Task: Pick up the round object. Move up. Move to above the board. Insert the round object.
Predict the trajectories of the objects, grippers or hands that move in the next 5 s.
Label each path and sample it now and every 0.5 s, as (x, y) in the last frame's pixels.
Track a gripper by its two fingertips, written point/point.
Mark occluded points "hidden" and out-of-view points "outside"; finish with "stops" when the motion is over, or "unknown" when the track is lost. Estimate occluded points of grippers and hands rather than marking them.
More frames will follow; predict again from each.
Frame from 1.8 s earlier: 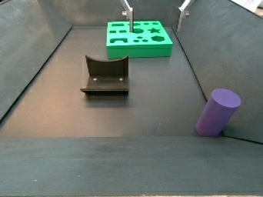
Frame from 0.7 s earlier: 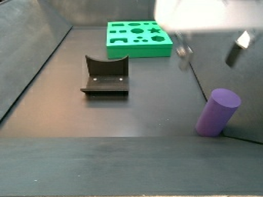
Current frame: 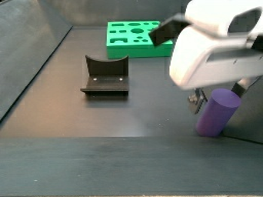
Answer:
purple cylinder: (217, 113) (211, 114) (210, 112) (215, 108) (222, 101) (233, 90) (247, 76) (260, 59) (243, 28) (222, 3) (197, 1)
gripper: (196, 109)/(230, 101) (203, 109)/(218, 105) (202, 106)/(217, 103) (207, 106)/(222, 102) (213, 87)/(229, 84) (225, 80)/(242, 77) (246, 58)/outside outside outside outside outside

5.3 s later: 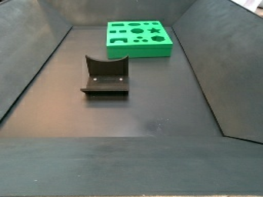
purple cylinder: hidden hidden hidden hidden hidden (142, 1) (141, 3) (139, 7) (137, 12) (138, 17) (138, 17)
gripper: outside outside outside outside outside outside outside outside (132, 4)/(142, 4) (133, 10)/(143, 10) (133, 10)/(143, 10)

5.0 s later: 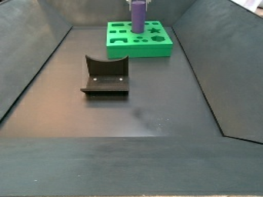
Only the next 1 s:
purple cylinder: (138, 17) (137, 18) (137, 25)
gripper: (133, 10)/(143, 10) (132, 11)/(142, 11) (132, 18)/(141, 19)

